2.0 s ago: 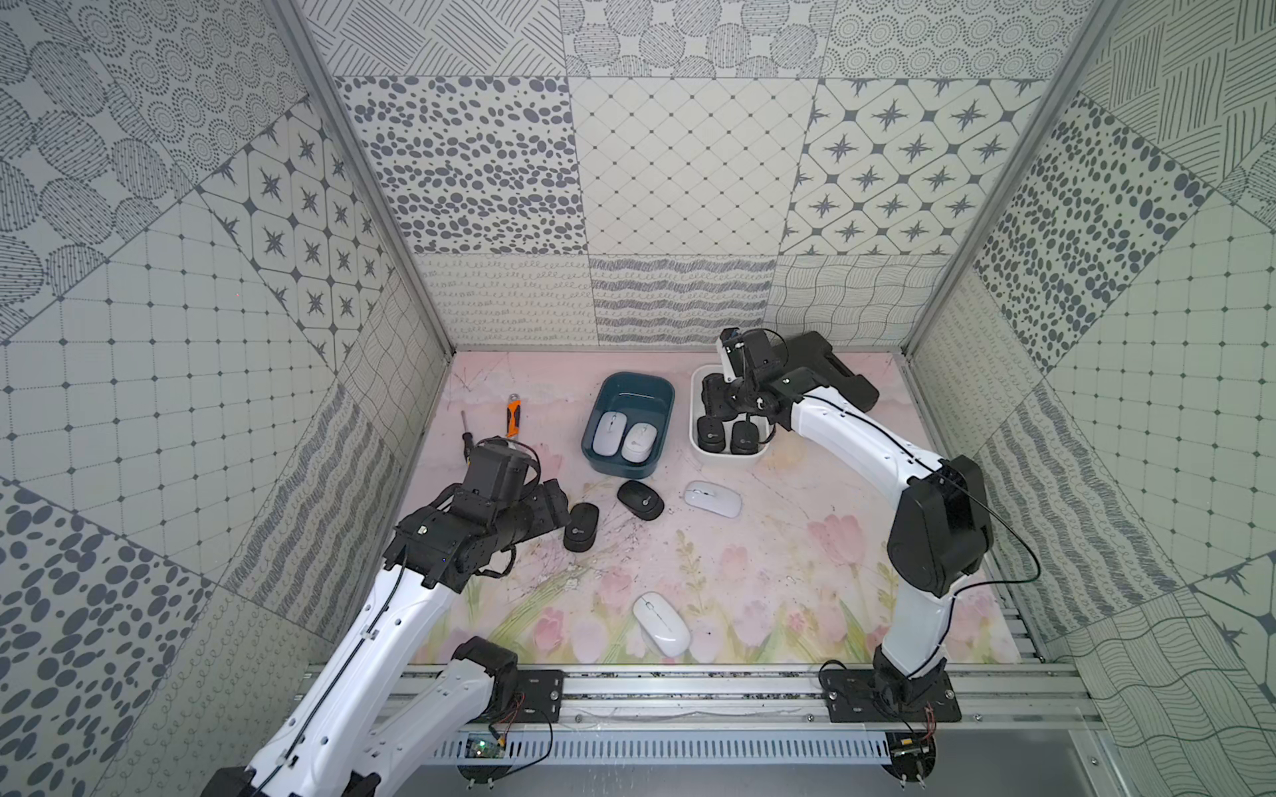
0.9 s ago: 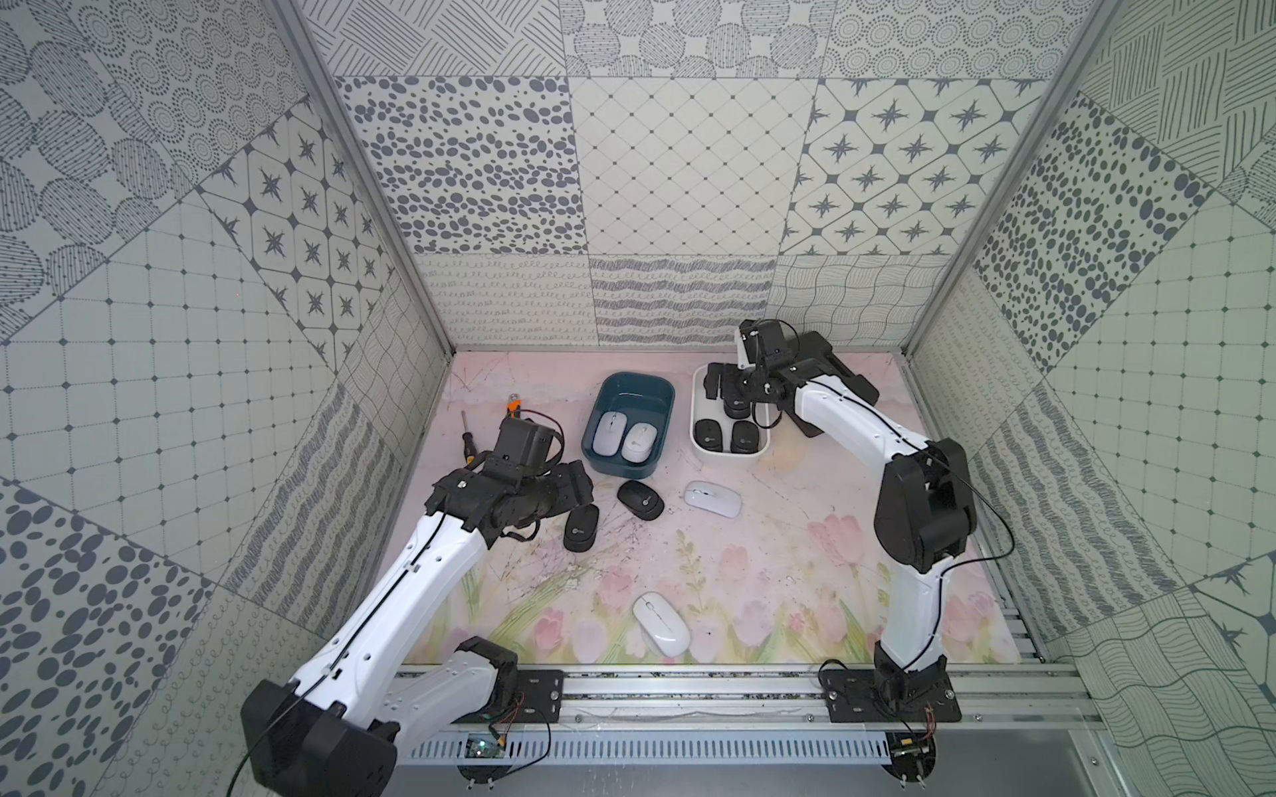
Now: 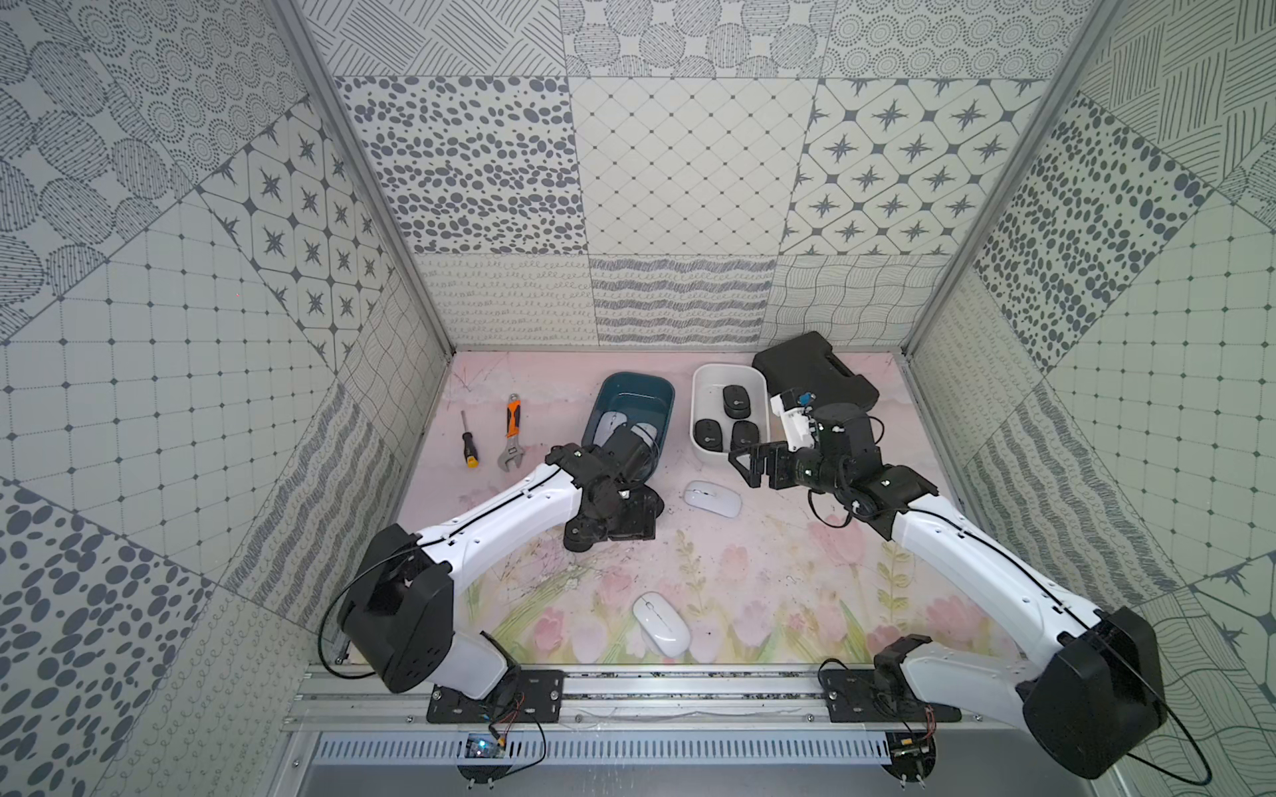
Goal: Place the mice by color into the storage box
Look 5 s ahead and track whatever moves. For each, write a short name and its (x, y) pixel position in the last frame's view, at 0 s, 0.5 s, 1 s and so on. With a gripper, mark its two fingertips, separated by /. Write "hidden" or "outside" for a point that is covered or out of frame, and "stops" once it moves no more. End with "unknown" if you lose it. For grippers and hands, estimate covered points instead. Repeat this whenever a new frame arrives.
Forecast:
white mouse: (660, 624) (660, 624) (660, 624) (660, 624) (664, 625) (671, 616) (661, 556) (636, 487) (618, 432) (620, 408) (629, 398)
robot's left gripper: (609, 536)/(651, 533) (634, 615)/(681, 602) (647, 643)/(691, 616) (645, 642)/(683, 612) (650, 638)/(676, 618) (656, 628)/(684, 609) (657, 571)/(689, 556) (615, 488)/(647, 477) (601, 425)/(632, 423) (611, 385)/(639, 389) (623, 390)/(648, 394)
robot's right gripper: (730, 457)/(768, 452) (733, 471)/(771, 464) (734, 476)/(770, 465) (736, 486)/(771, 473) (738, 492)/(773, 477) (738, 493)/(774, 478) (739, 492)/(775, 478) (737, 494)/(774, 481) (734, 498)/(770, 487) (728, 499)/(763, 488) (725, 502)/(760, 490)

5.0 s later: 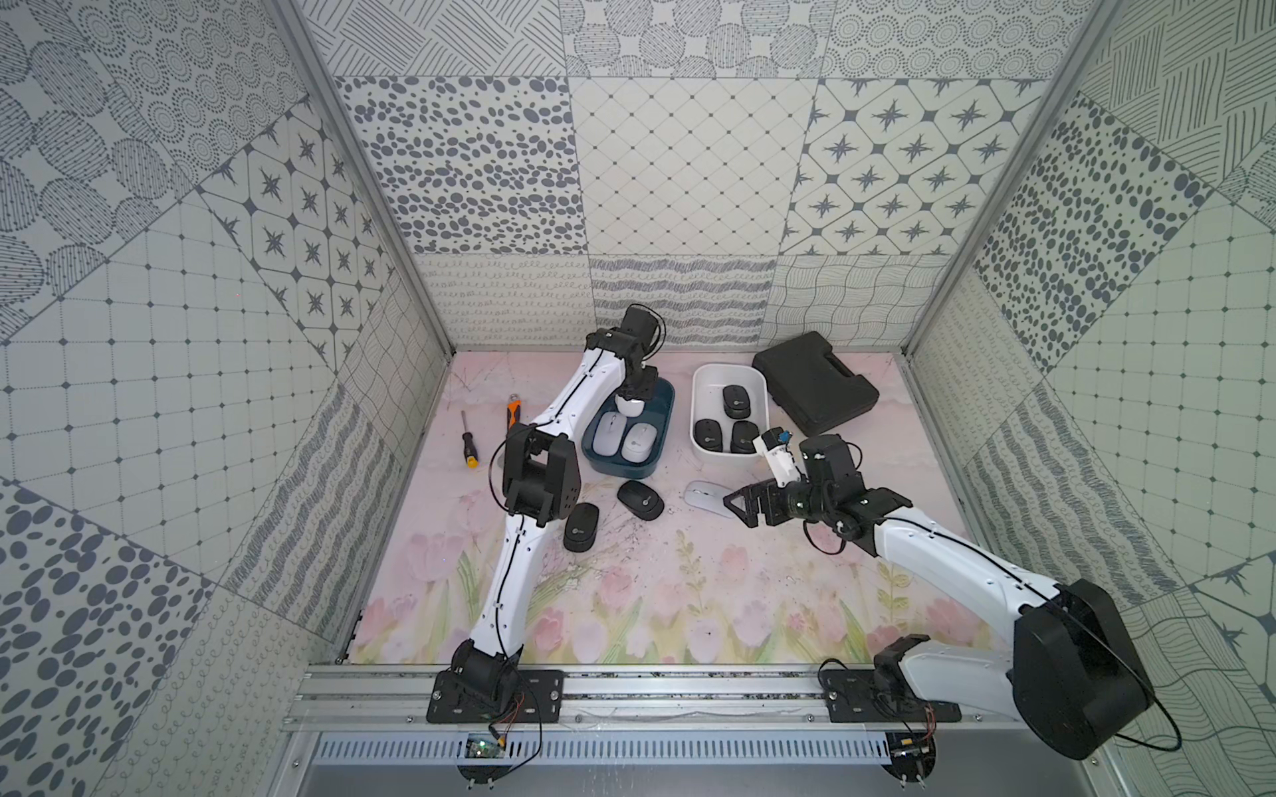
white mouse: (630, 398) (640, 401) (645, 406) (646, 408) (646, 407) (641, 411) (630, 422) (621, 434) stops
teal storage box: (628, 424) (630, 424) (631, 423) (631, 422) (629, 420) (625, 424) (616, 437) (609, 450) stops
slim white mouse: (608, 432) (608, 430) (609, 426) (610, 424) (610, 424) (610, 424) hidden hidden (586, 468) stops
rounded white mouse: (638, 442) (638, 439) (638, 440) (638, 441) (638, 442) (636, 448) (629, 463) (624, 475) stops
robot's left gripper: (624, 390)/(649, 394) (635, 393)/(660, 396) (639, 399)/(664, 401) (638, 393)/(671, 395) (614, 388)/(634, 386) (601, 445)/(608, 444) (594, 470)/(600, 469) (594, 495)/(600, 494) (581, 473)/(615, 465) (550, 461)/(592, 450) (526, 473)/(571, 462)
robot's right gripper: (725, 502)/(759, 490) (723, 501)/(758, 489) (722, 502)/(755, 490) (721, 503)/(754, 490) (720, 500)/(753, 488) (723, 494)/(755, 482) (722, 498)/(754, 486) (697, 521)/(728, 502) (663, 527)/(688, 492) (652, 552)/(661, 508) (645, 548)/(651, 503)

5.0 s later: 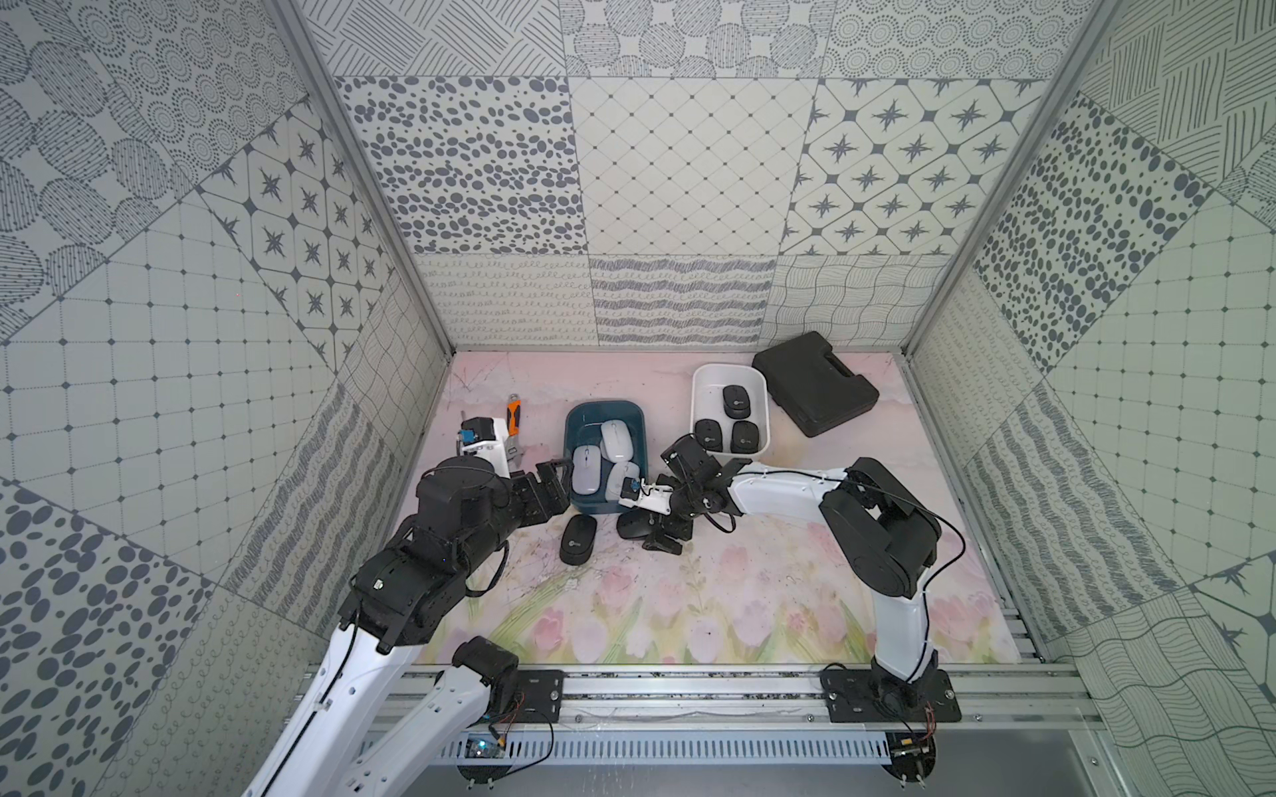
black mouse: (642, 522) (641, 526) (638, 531) (655, 532) (671, 512) (690, 464) (708, 414) (704, 402) stops
robot's left gripper: (526, 473)/(571, 462) (525, 477)/(570, 466) (522, 479)/(567, 467) (519, 484)/(565, 472) (518, 485)/(564, 473) (518, 486)/(564, 474) (518, 487)/(564, 475) (520, 496)/(566, 483) (525, 504)/(569, 490) (526, 508)/(570, 493) (537, 514)/(577, 498)
robot's right gripper: (645, 548)/(651, 503) (640, 547)/(644, 505) (633, 548)/(639, 517) (644, 545)/(656, 515) (661, 513)/(684, 489) (681, 444)/(711, 431) (702, 405)/(732, 400) (701, 397)/(729, 396) (703, 387)/(730, 389) (699, 385)/(728, 387) (691, 389)/(728, 393)

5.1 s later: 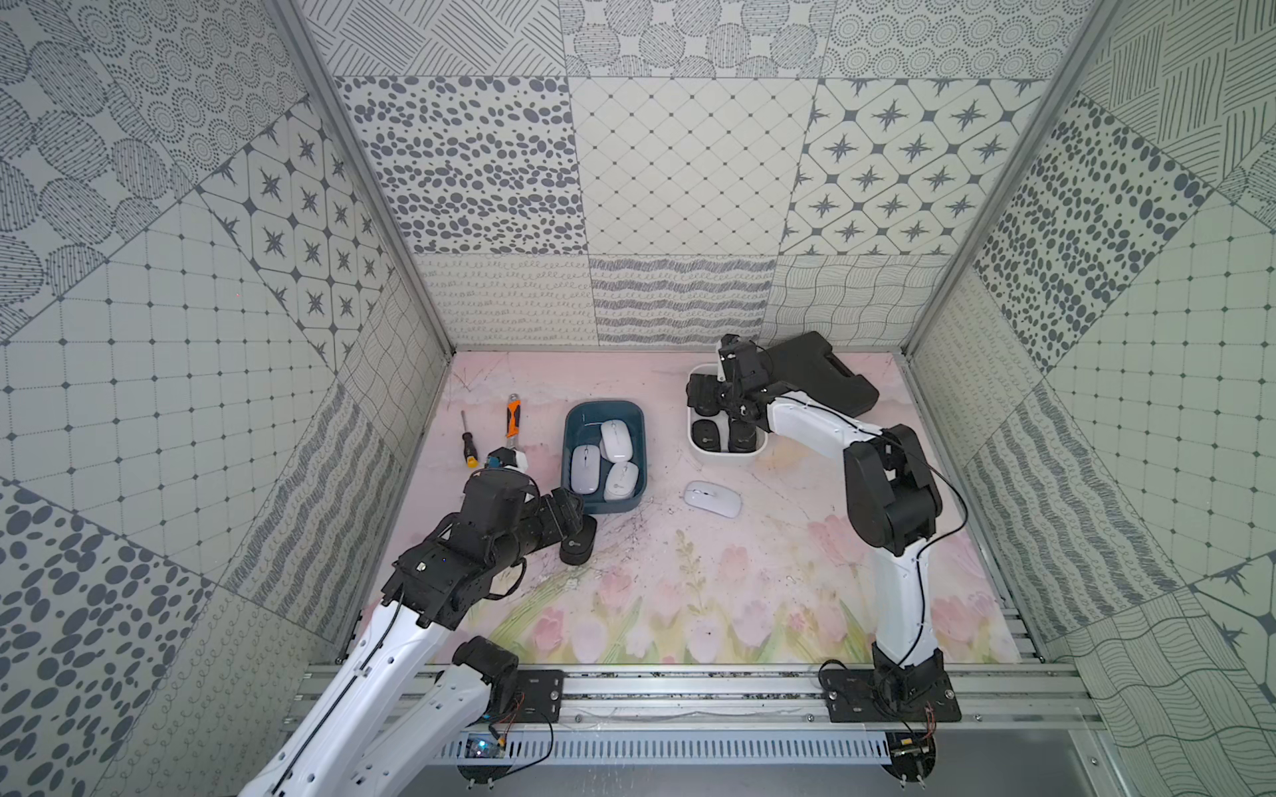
black mouse: (578, 538) (578, 538) (578, 538) (578, 538) (578, 538) (580, 539) (610, 548) (657, 543) (688, 540) stops
robot's left gripper: (541, 516)/(580, 499) (557, 523)/(593, 502) (557, 543)/(596, 522) (550, 549)/(594, 542) (556, 542)/(597, 543) (566, 537)/(597, 539) (599, 542)/(629, 548) (644, 541)/(675, 540) (675, 540)/(722, 527) (651, 502)/(703, 485) (539, 493)/(596, 476)
robot's right gripper: (687, 387)/(727, 390) (706, 444)/(743, 430) (724, 490)/(761, 472) (724, 486)/(762, 470) (724, 484)/(762, 468) (725, 479)/(763, 463) (729, 482)/(767, 465) (740, 485)/(780, 469) (743, 488)/(783, 473) (728, 514)/(771, 510) (669, 536)/(715, 525)

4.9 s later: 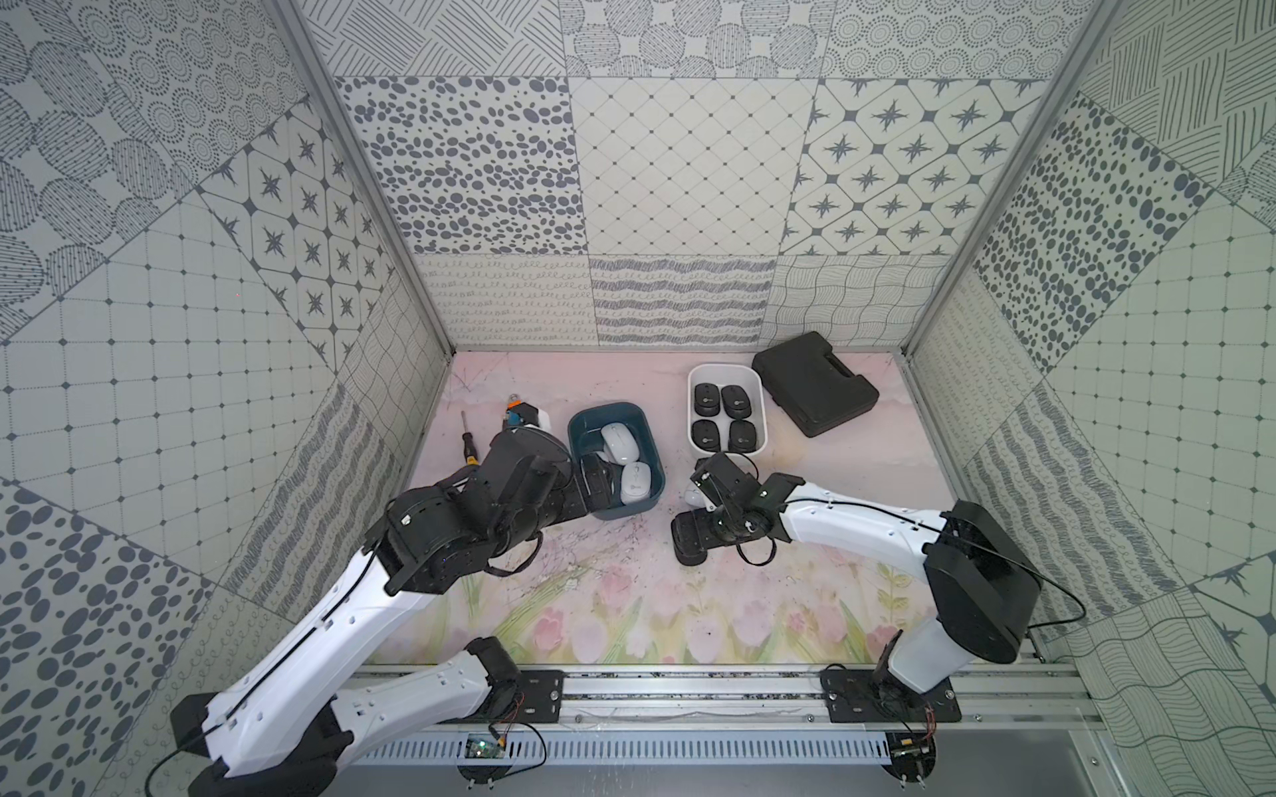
black mouse: (688, 540) (688, 540) (693, 529) (699, 449) (711, 424) (716, 420) (716, 425) stops
robot's left gripper: (554, 487)/(611, 470) (512, 505)/(572, 488) (504, 505)/(565, 488) (504, 504)/(565, 488) (513, 502)/(574, 488) (519, 507)/(579, 494) (522, 511)/(581, 497) (554, 517)/(609, 502) (644, 541)/(690, 511) (711, 541)/(740, 498) (715, 525)/(734, 483)
robot's right gripper: (678, 539)/(723, 530) (669, 543)/(710, 531) (678, 543)/(707, 534) (680, 449)/(711, 446) (705, 410)/(732, 411) (700, 422)/(726, 424) (699, 430)/(732, 434) (702, 390)/(746, 394) (774, 395)/(819, 403) (807, 379)/(854, 384) (814, 379)/(859, 383)

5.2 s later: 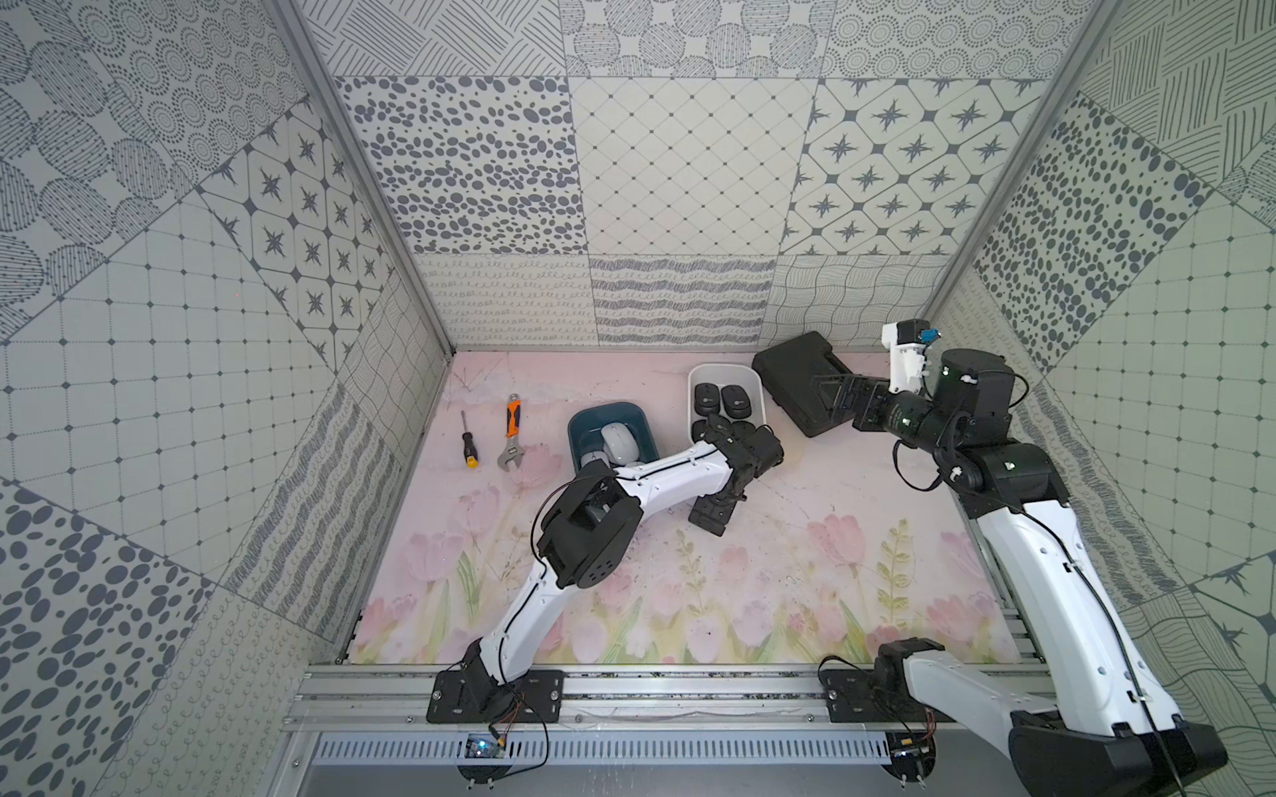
flat light grey mouse: hidden hidden (711, 501) (707, 518) (696, 515) (672, 488) (627, 452) (606, 430) (596, 432) stops
robot's left gripper: (709, 525)/(727, 484) (705, 513)/(723, 478) (702, 513)/(717, 493) (688, 525)/(710, 508) (686, 520)/(715, 510) (656, 480)/(688, 474) (606, 449)/(635, 444) (590, 422)/(616, 419) (583, 419)/(609, 417) (581, 426)/(607, 424) (575, 426)/(609, 422)
robot's right gripper: (814, 380)/(858, 384) (815, 380)/(859, 380) (813, 381)/(857, 379) (814, 388)/(857, 387) (813, 390)/(856, 391) (810, 397)/(852, 399) (791, 418)/(829, 421) (764, 449)/(800, 448) stops

